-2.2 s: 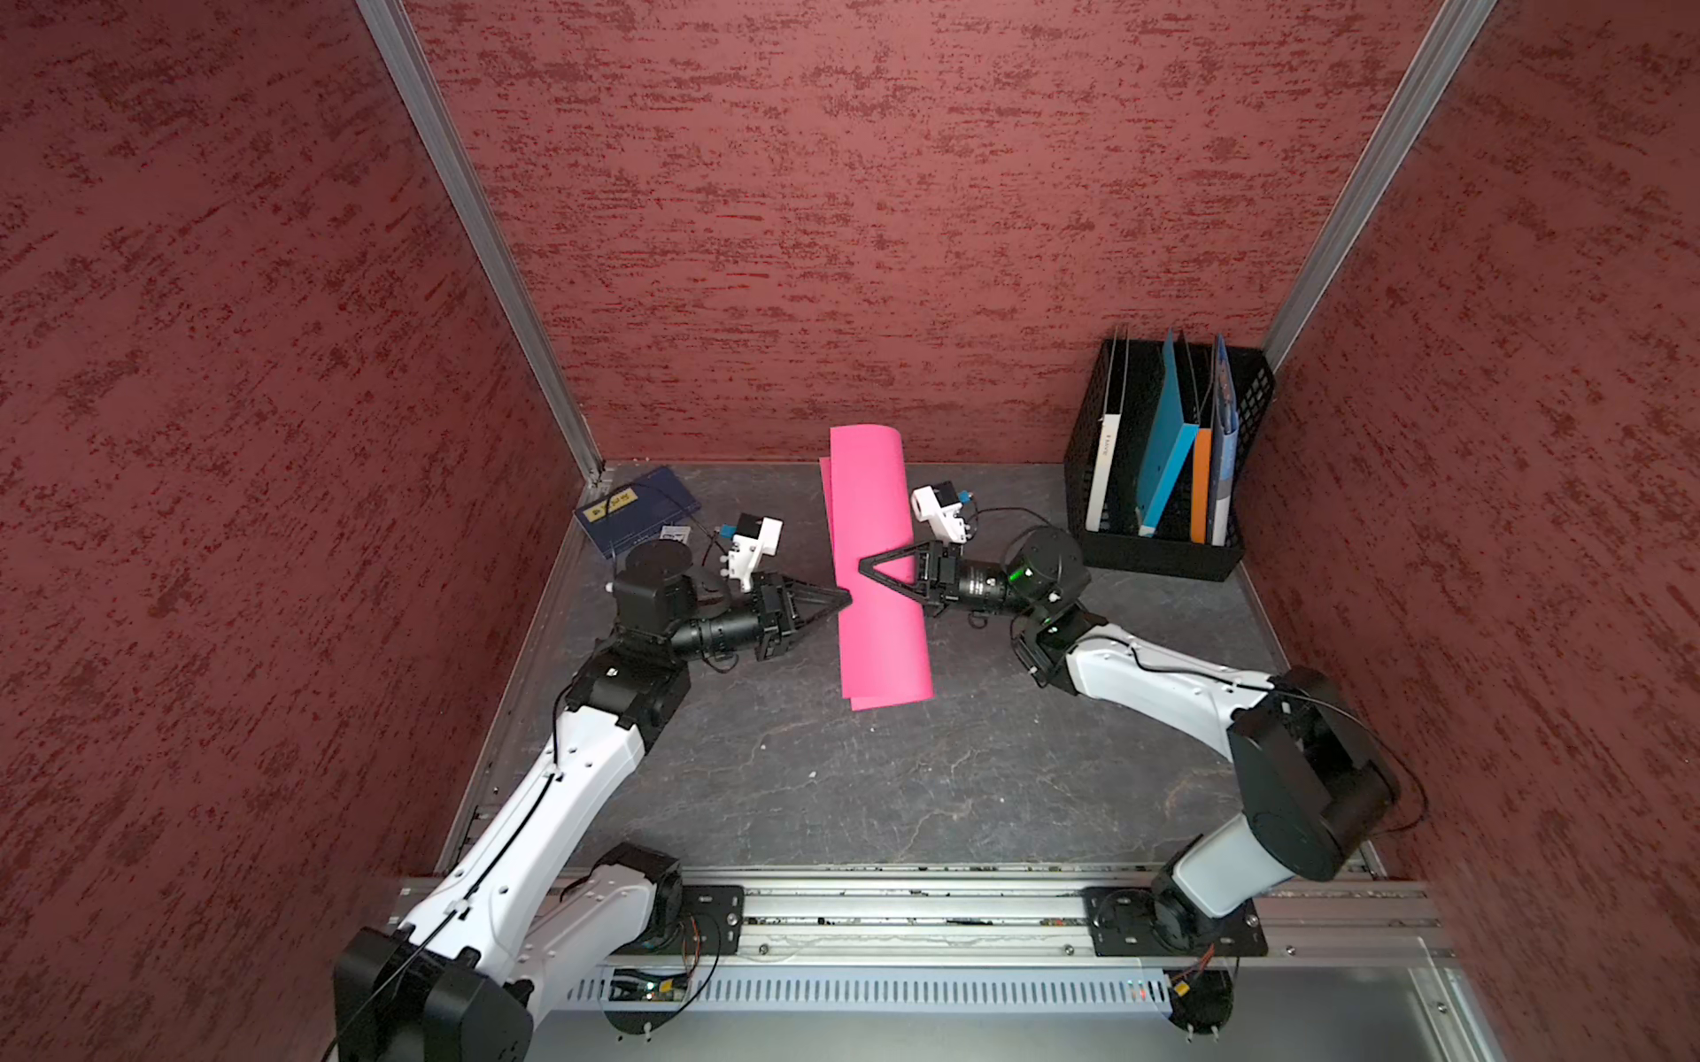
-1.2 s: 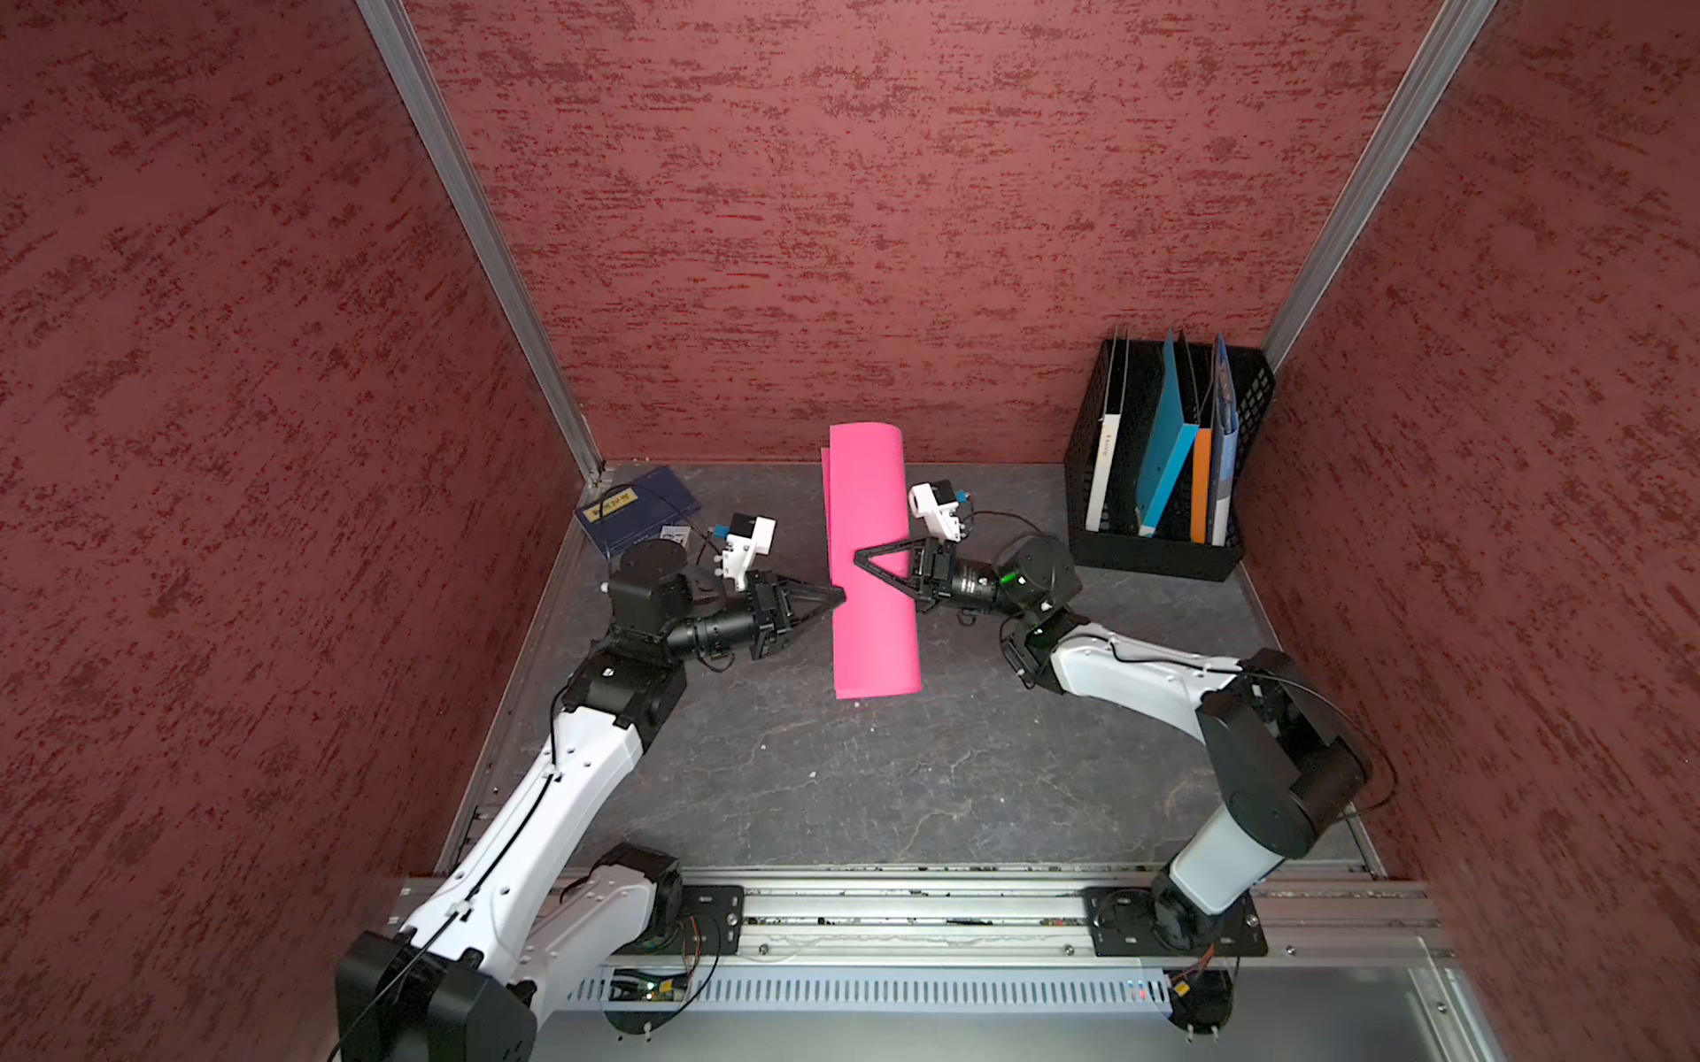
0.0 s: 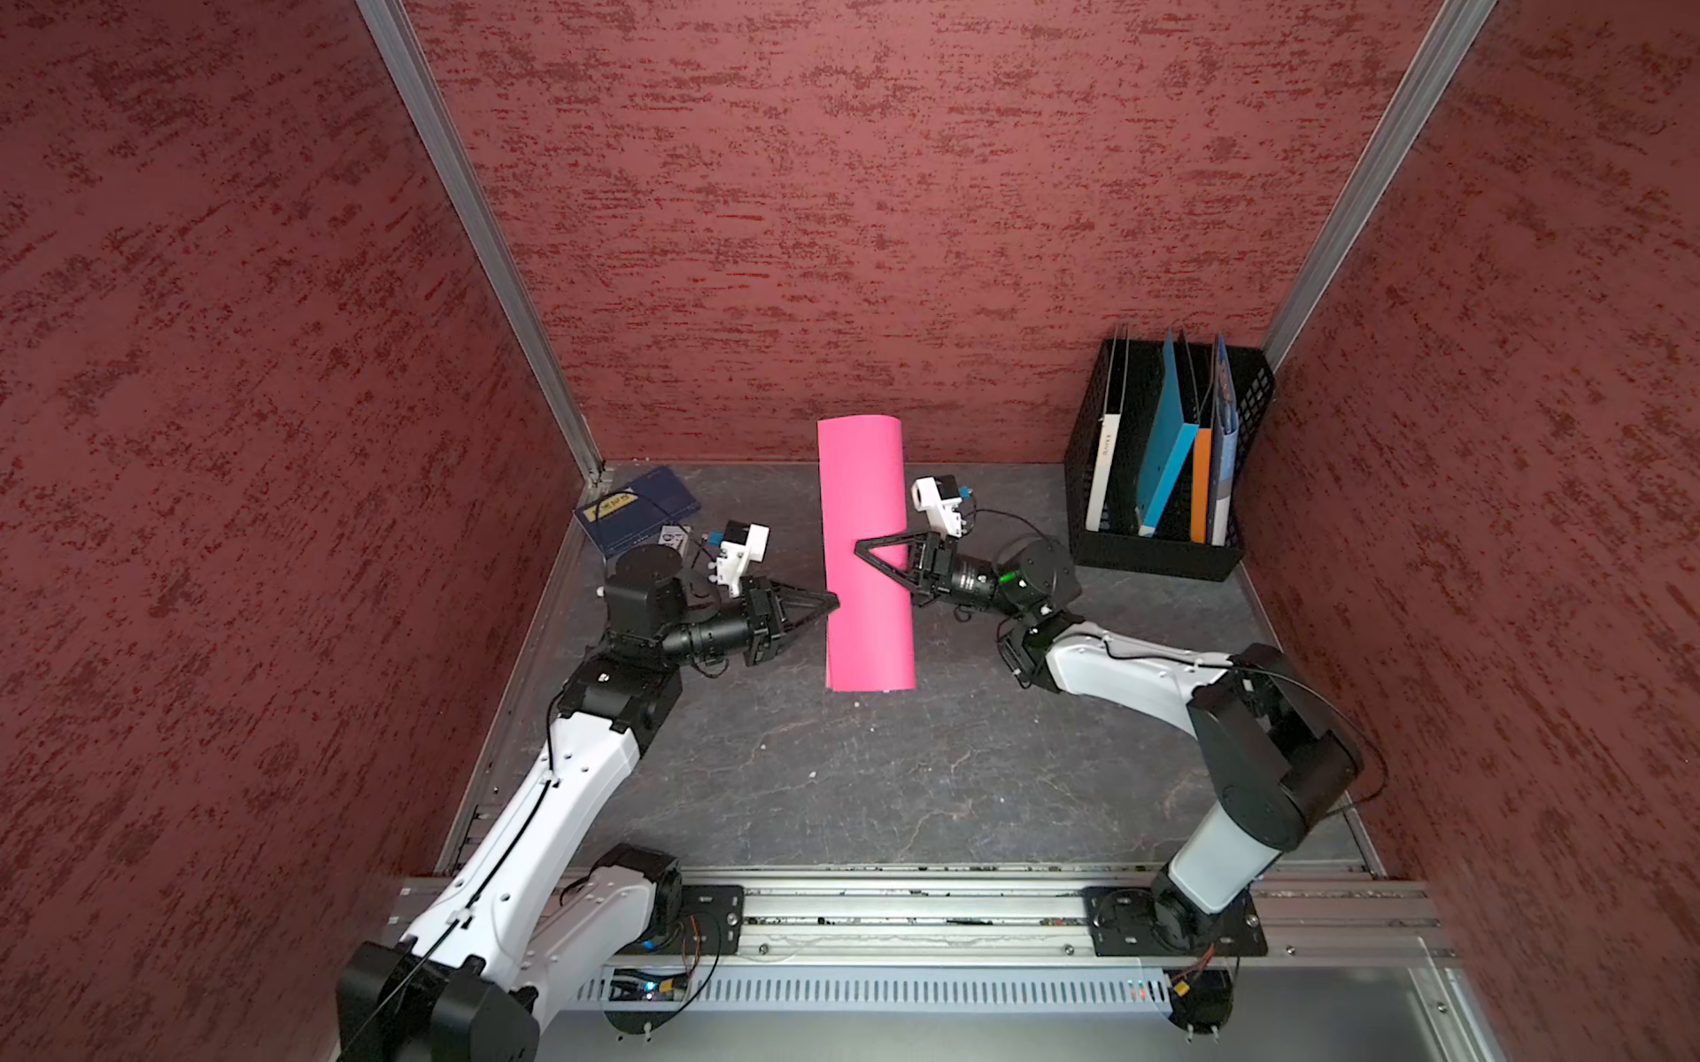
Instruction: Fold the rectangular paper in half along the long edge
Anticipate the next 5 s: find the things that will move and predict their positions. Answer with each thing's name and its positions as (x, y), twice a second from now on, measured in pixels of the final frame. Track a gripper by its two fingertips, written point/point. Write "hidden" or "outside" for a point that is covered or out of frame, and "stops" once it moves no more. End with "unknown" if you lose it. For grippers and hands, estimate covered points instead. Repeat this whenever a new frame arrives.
robot's left gripper: (834, 607)/(836, 601) (834, 608)/(836, 603) (833, 607)/(836, 602) (833, 611)/(835, 605) (831, 610)/(834, 604) (825, 601)/(829, 592) (812, 578)/(816, 566) (809, 542)/(812, 531) (834, 539)/(838, 528) (823, 537)/(832, 527) (828, 557)/(841, 547)

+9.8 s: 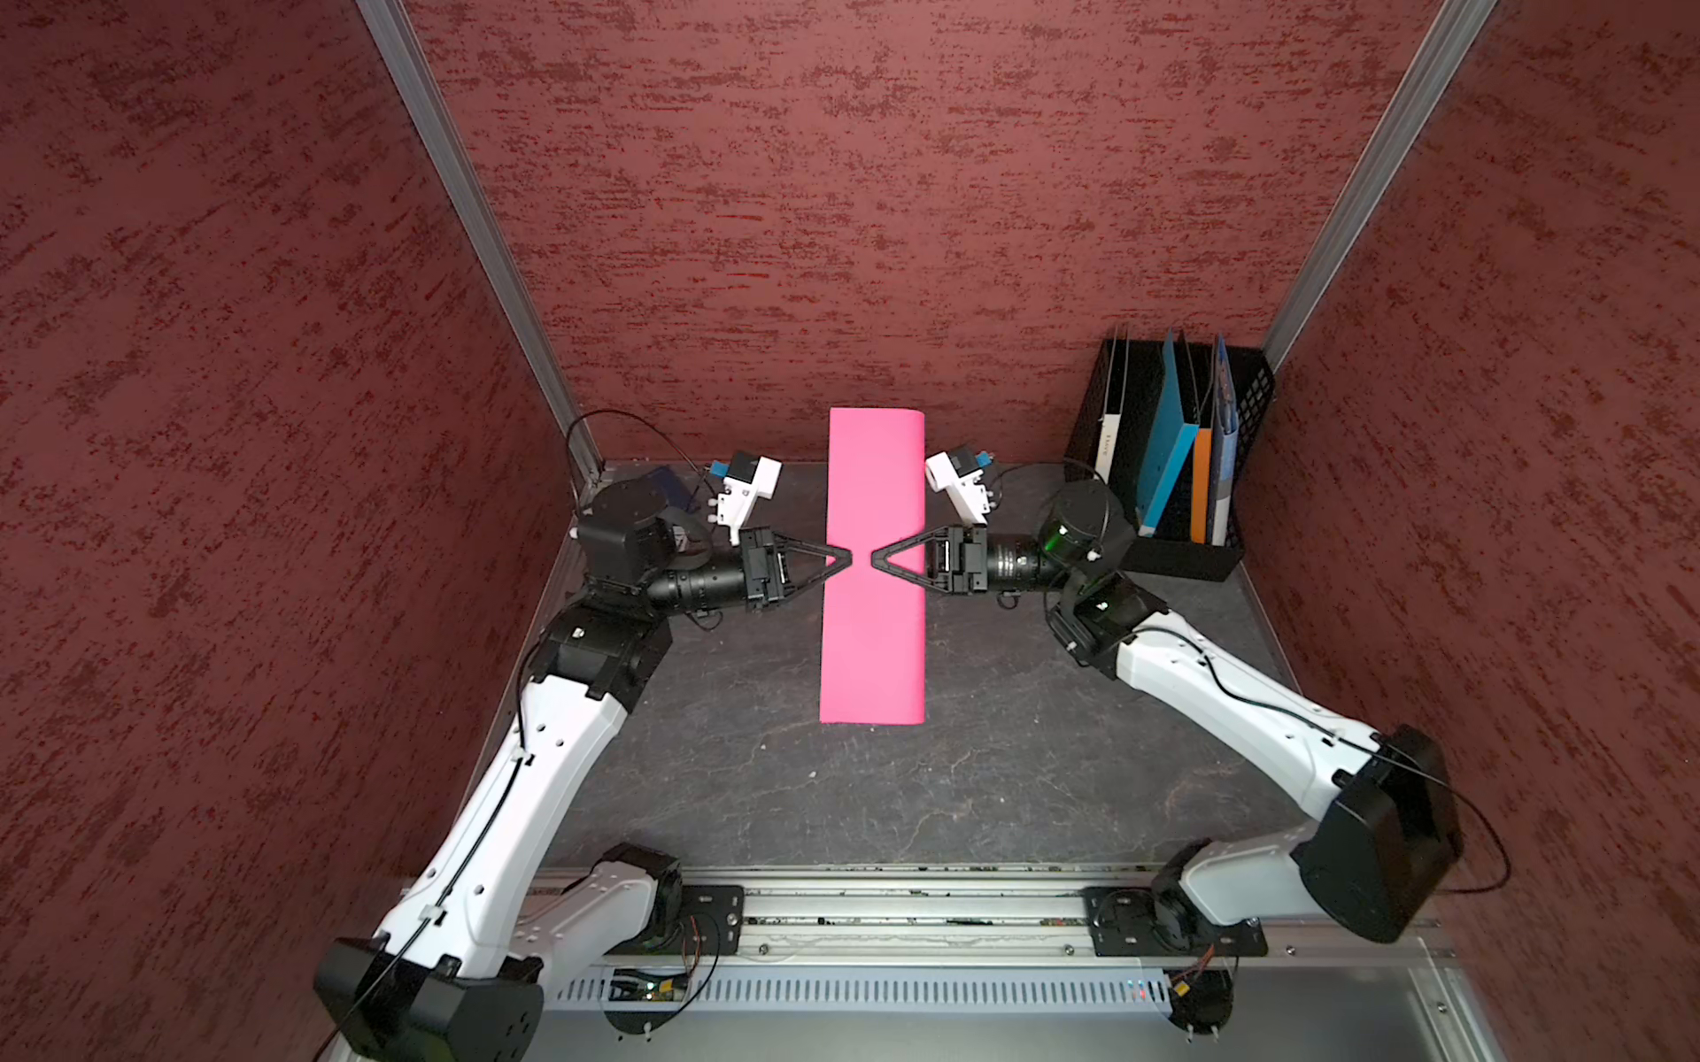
pink paper sheet: (874, 566) (877, 566) (877, 563) (877, 560) (872, 564) (867, 567) (866, 566) (866, 564) (867, 547) stops
robot's right gripper: (874, 558)/(872, 559) (877, 560)/(875, 560) (877, 562)/(877, 562) (877, 560)/(877, 560) (869, 555)/(869, 555) (867, 566)/(867, 566) (869, 569)/(868, 570) (894, 533)/(890, 534) (901, 531)/(895, 532) stops

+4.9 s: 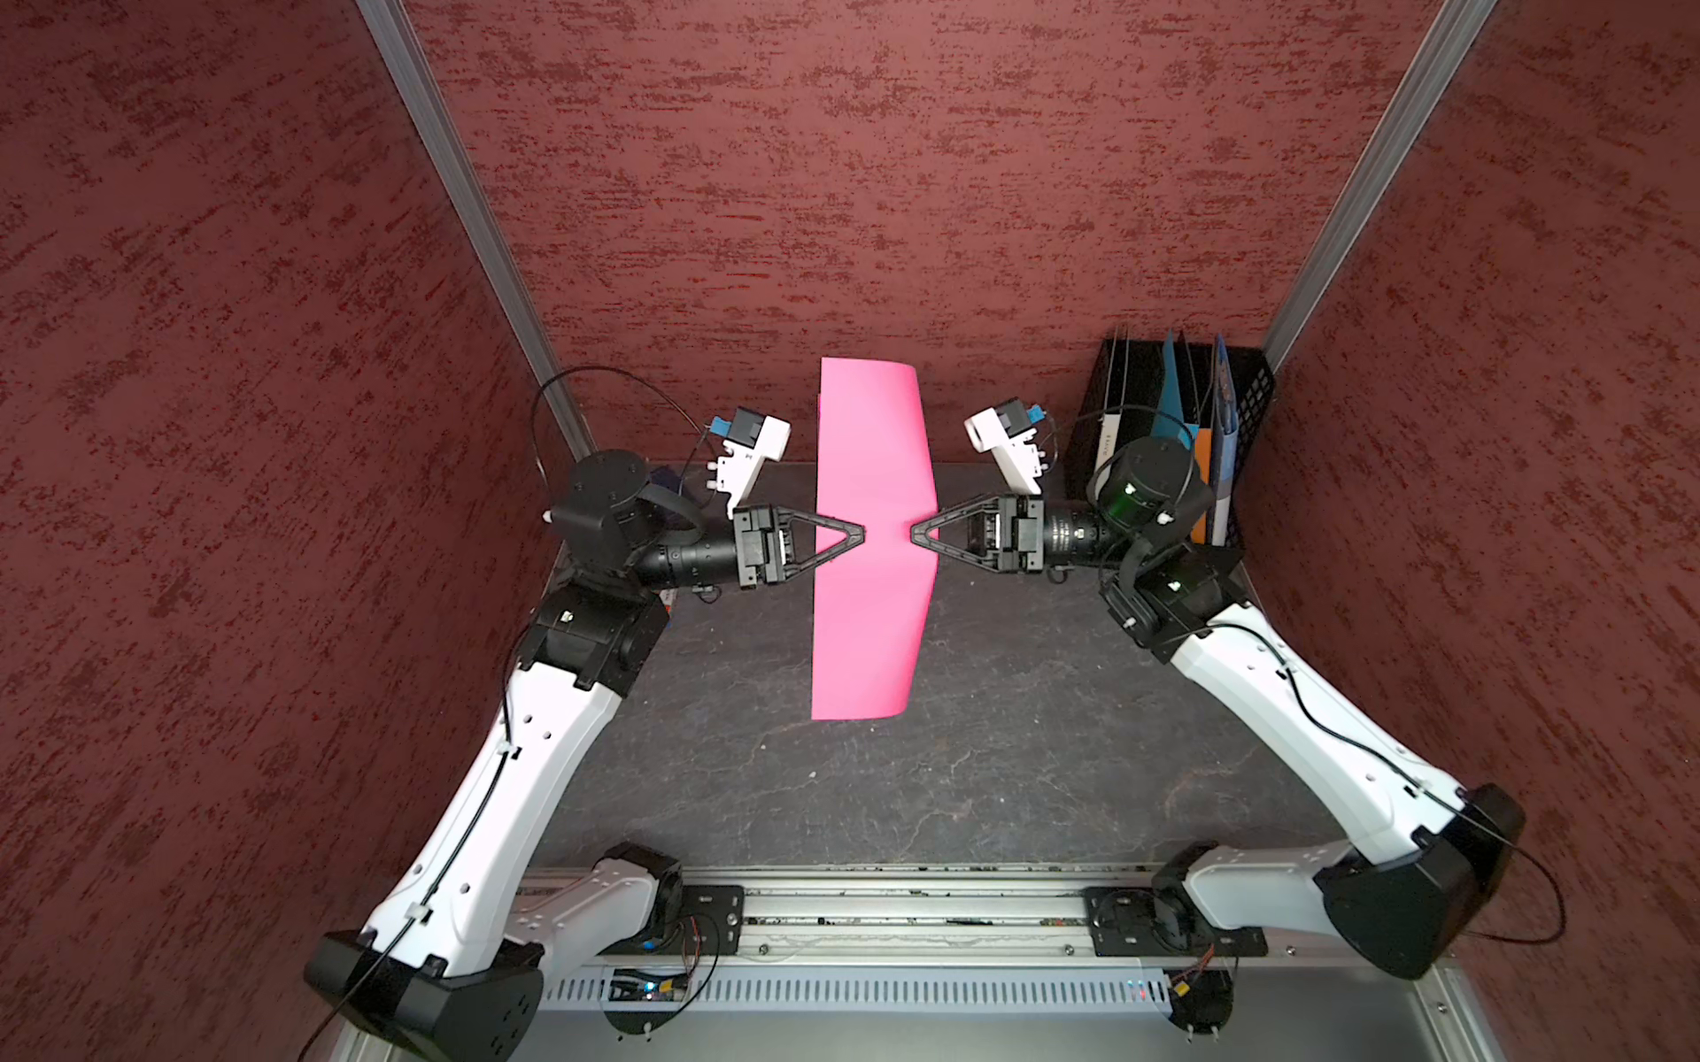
pink paper sheet: (871, 536) (877, 539) (882, 534) (883, 538) (884, 543) (887, 549) (887, 552) (887, 554) (887, 534) (892, 502) (894, 487)
robot's left gripper: (861, 534)/(861, 534) (865, 537)/(865, 537) (870, 536)/(870, 536) (871, 540)/(871, 540) (871, 546)/(871, 546) (872, 553)/(872, 553) (873, 557)/(874, 557) (874, 559)/(874, 559) (873, 544)/(873, 544) (879, 504)/(880, 504) (883, 495)/(883, 496)
robot's right gripper: (912, 532)/(907, 531) (900, 505)/(892, 504) (901, 483)/(900, 483) (903, 482)/(896, 481) (912, 461)/(907, 460) (919, 440)/(912, 438) (916, 418)/(916, 418) (925, 410)/(925, 410) (941, 436)/(928, 434) (911, 511)/(903, 510) (916, 522)/(916, 522)

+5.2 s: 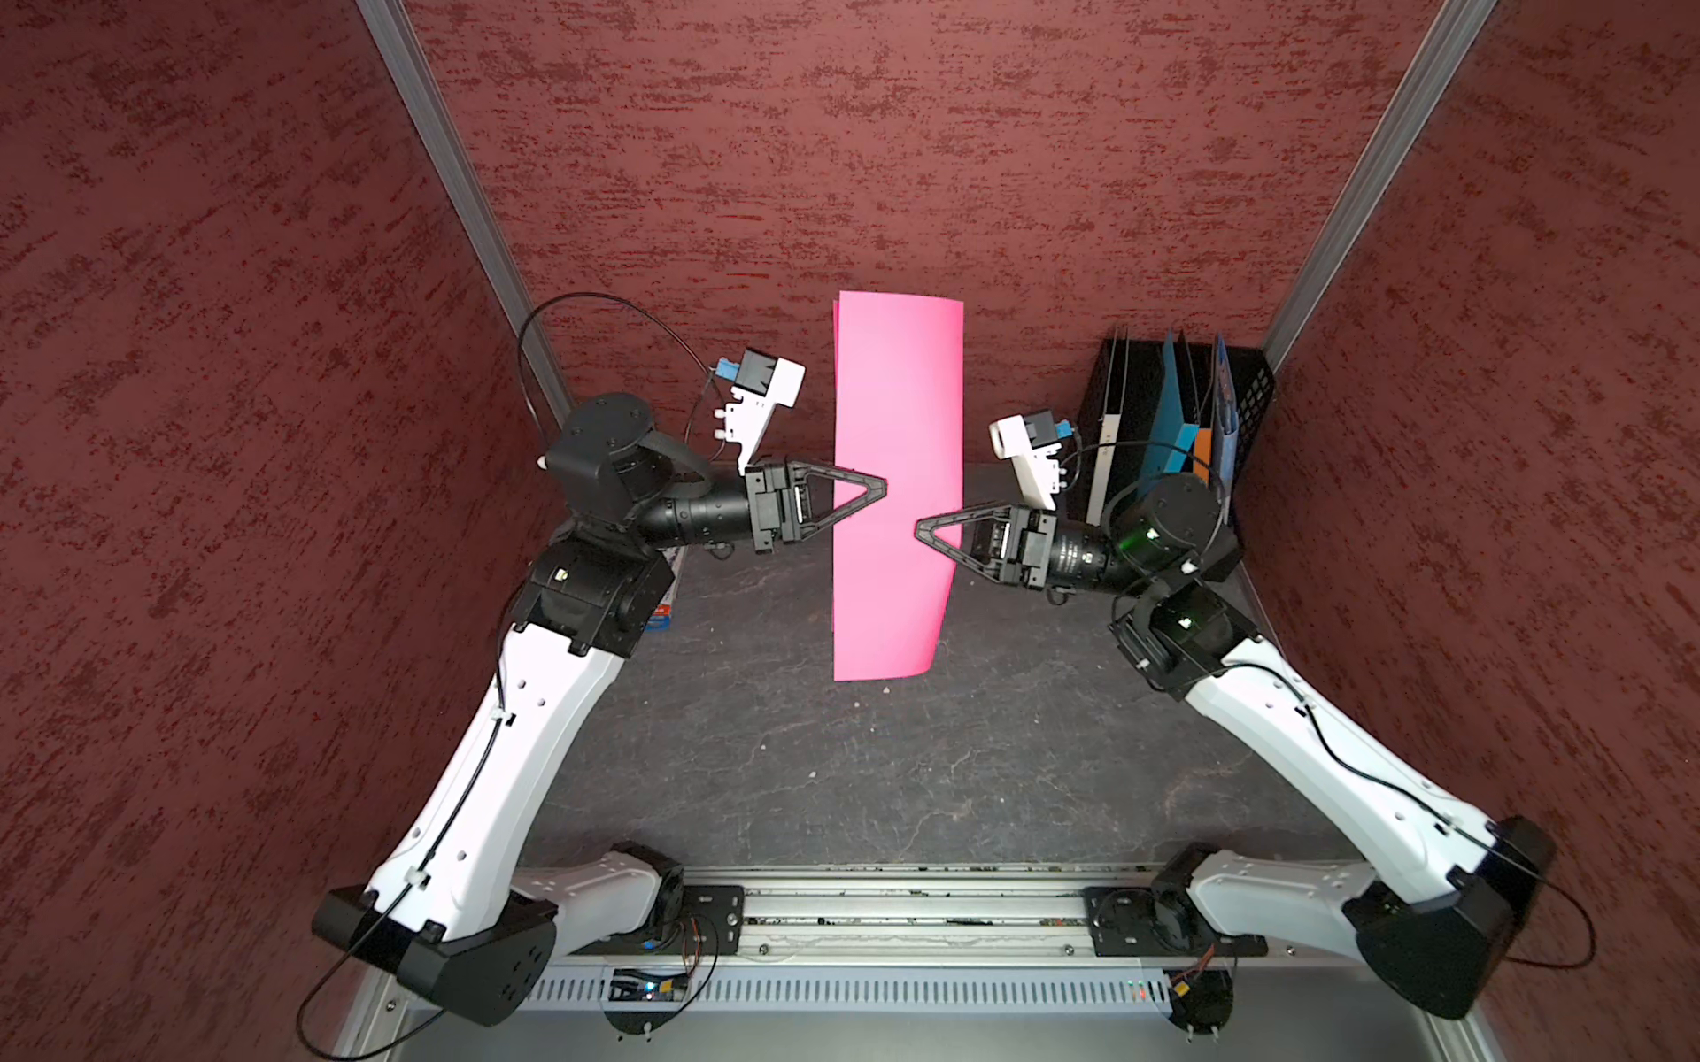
pink paper sheet: (895, 481) (900, 481) (895, 457) (899, 449) (904, 447) (906, 439) (905, 433) (902, 438) (887, 515) (880, 663) (884, 697)
robot's left gripper: (883, 487)/(883, 487) (885, 480)/(885, 480) (883, 459)/(884, 459) (886, 452)/(886, 452) (890, 449)/(890, 449) (890, 448)/(890, 448) (888, 445)/(889, 445) (888, 444)/(888, 445) (875, 511)/(875, 511) (872, 653)/(873, 653) (874, 690)/(874, 690)
robot's right gripper: (917, 528)/(912, 526) (924, 536)/(921, 535) (916, 546)/(915, 546) (923, 556)/(919, 553) (925, 569)/(922, 567) (929, 582)/(927, 581) (929, 592)/(929, 592) (937, 607)/(936, 606) (1006, 600)/(1022, 587) (933, 637)/(954, 646) (919, 660)/(937, 668)

